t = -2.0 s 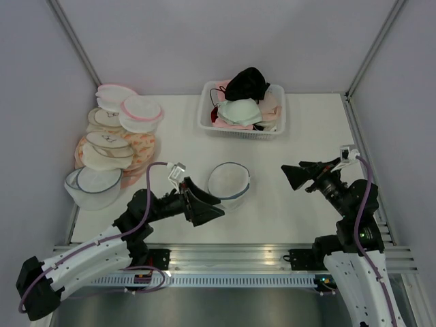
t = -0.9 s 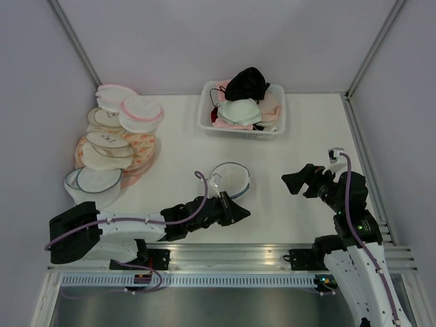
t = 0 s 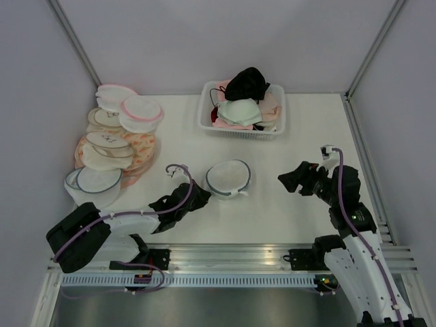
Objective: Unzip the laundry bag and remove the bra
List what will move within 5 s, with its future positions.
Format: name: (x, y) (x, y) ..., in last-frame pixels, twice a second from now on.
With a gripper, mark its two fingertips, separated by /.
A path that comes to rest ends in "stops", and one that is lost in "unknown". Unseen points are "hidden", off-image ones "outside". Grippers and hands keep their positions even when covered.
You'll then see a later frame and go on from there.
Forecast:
robot's left gripper: (209, 193)/(209, 193) (213, 164)/(213, 164) (215, 152)/(220, 150) (203, 169)/(214, 168) (209, 184)/(213, 183) (213, 187)/(214, 187) (212, 191)/(221, 186) (214, 189)/(225, 180) (224, 172)/(224, 171) (222, 186)/(222, 186) (214, 183)/(214, 183)
robot's right gripper: (279, 176)/(293, 177) (259, 184)/(273, 181) (260, 181)/(277, 178) (250, 184)/(268, 179) (228, 192)/(249, 181) (229, 193)/(252, 183) (231, 195)/(254, 185) (231, 196)/(254, 187) (232, 200)/(254, 191) (222, 207)/(241, 200) (218, 216)/(231, 210)

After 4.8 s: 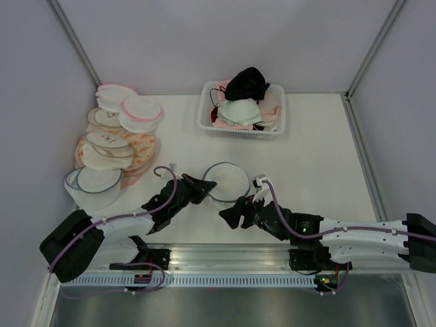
white mesh laundry bag: (226, 184) (228, 183) (231, 184) (232, 188) (231, 192) (230, 190) (243, 181) (248, 181) (248, 185) (247, 183) (248, 175)
robot's left gripper: (215, 183)/(215, 183) (216, 182)/(216, 182) (221, 182)/(221, 182) (223, 186)/(223, 186) (221, 192)/(221, 192) (217, 187)/(217, 187) (235, 170)/(235, 170) (221, 180)/(232, 176) (233, 195)/(237, 192) (236, 190)/(236, 190) (237, 182)/(237, 182)
robot's right gripper: (220, 212)/(233, 207) (220, 218)/(233, 213) (220, 213)/(232, 207) (220, 209)/(228, 205) (228, 208)/(228, 208) (245, 207)/(245, 207) (256, 206)/(256, 206) (248, 206)/(248, 206) (235, 208)/(235, 208) (242, 208)/(242, 208) (271, 194)/(271, 194)

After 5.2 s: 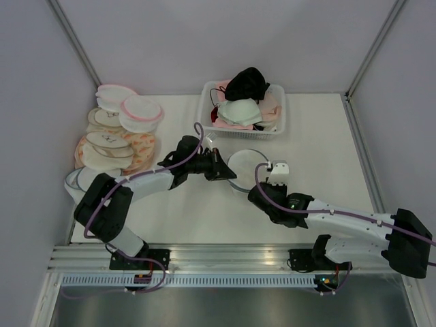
white mesh laundry bag: (248, 172) (253, 174) (248, 187) (242, 189) (240, 182) (246, 177) (253, 186) (247, 188) stops
robot's left gripper: (235, 176)/(235, 176) (220, 176)/(233, 170) (232, 194)/(242, 189) (235, 188)/(235, 188) (237, 181)/(237, 181) (229, 172)/(242, 170) (218, 189)/(233, 184) (236, 189)/(238, 188) (237, 188)/(237, 188) (228, 189)/(241, 183) (214, 195)/(229, 188)
robot's right gripper: (270, 191)/(270, 191) (250, 200)/(250, 200) (232, 210)/(232, 210) (238, 210)/(238, 210) (264, 194)/(264, 194) (270, 188)/(270, 188) (238, 207)/(238, 207) (233, 209)/(233, 209) (248, 208)/(248, 208) (267, 205)/(267, 205) (282, 199)/(288, 198)

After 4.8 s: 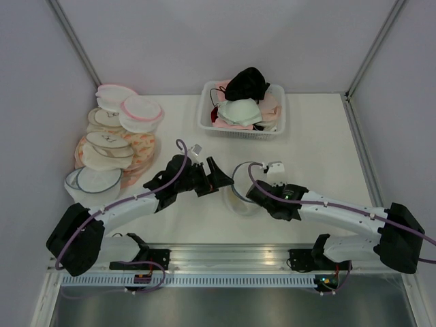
white mesh laundry bag: (248, 189) (246, 186) (248, 188) (250, 189) (255, 190) (259, 191) (258, 194) (258, 195) (258, 193) (262, 191) (253, 191)
yellow bra with black straps: hidden hidden hidden (246, 193) (246, 192) (246, 190) (245, 193) (245, 193) (248, 188) (253, 184) (246, 188)
robot's left gripper: (219, 188)/(233, 181) (214, 205)/(227, 198) (230, 194)/(232, 193) (233, 190)/(233, 190) (231, 192)/(231, 192) (221, 194)/(221, 194) (221, 198)/(221, 198) (222, 198)/(222, 198) (222, 198)/(222, 198) (220, 199)/(227, 193) (219, 201)/(227, 194)
robot's right gripper: (278, 200)/(278, 200) (270, 190)/(295, 191) (257, 186)/(282, 185) (233, 175)/(257, 170) (260, 170)/(286, 170) (302, 166)/(327, 174) (260, 180)/(283, 180) (243, 197)/(258, 195) (256, 192)/(256, 192) (268, 183)/(268, 183) (258, 189)/(258, 189)

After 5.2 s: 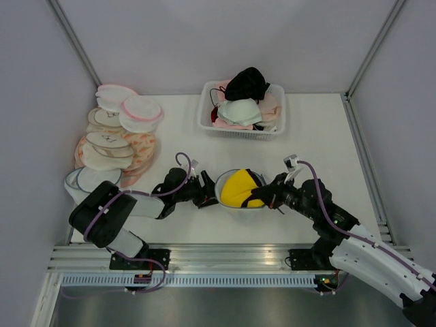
white mesh laundry bag: (249, 192) (246, 197) (245, 202) (249, 202) (253, 202) (257, 203) (259, 209) (263, 211) (263, 211) (260, 211) (258, 210)
yellow bra with black straps: (242, 189) (240, 188) (240, 187) (256, 167) (272, 146) (285, 125) (262, 99) (245, 93) (241, 98) (243, 96) (245, 96)
robot's left gripper: (219, 201)/(227, 194) (225, 198)/(231, 191) (229, 201)/(229, 201) (230, 199)/(230, 199) (232, 194)/(232, 194) (230, 200)/(230, 200) (230, 199)/(230, 199) (228, 199)/(228, 199) (224, 199)/(224, 199) (222, 199)/(222, 199) (211, 201)/(217, 198)
robot's right gripper: (253, 190)/(253, 190) (250, 190)/(250, 190) (251, 189)/(251, 189) (265, 179)/(265, 179) (262, 159)/(262, 159) (298, 134)/(298, 134) (277, 95)/(277, 95) (252, 73)/(252, 73) (256, 106)/(256, 106) (251, 91)/(272, 93) (266, 134)/(290, 136)

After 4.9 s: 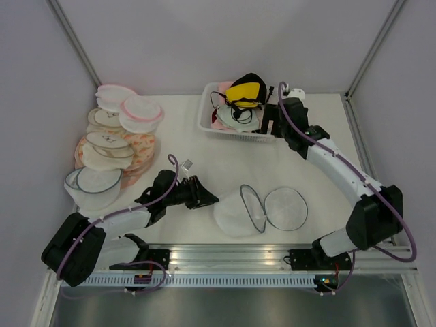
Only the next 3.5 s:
white mesh laundry bag: (258, 211) (255, 209) (254, 208) (251, 208) (250, 201) (235, 202) (226, 206) (225, 206)
robot's left gripper: (215, 201)/(218, 199) (192, 200)/(207, 193) (190, 200)/(204, 194) (190, 201)/(204, 194) (188, 203)/(202, 197) (182, 199)/(196, 193) (177, 202)/(192, 195) (179, 201)/(194, 196)
robot's right gripper: (265, 124)/(289, 127) (293, 170)/(317, 179) (300, 197)/(320, 213) (301, 210)/(302, 211) (300, 185)/(300, 185) (228, 186)/(228, 186) (201, 217)/(220, 205) (236, 190)/(263, 183)

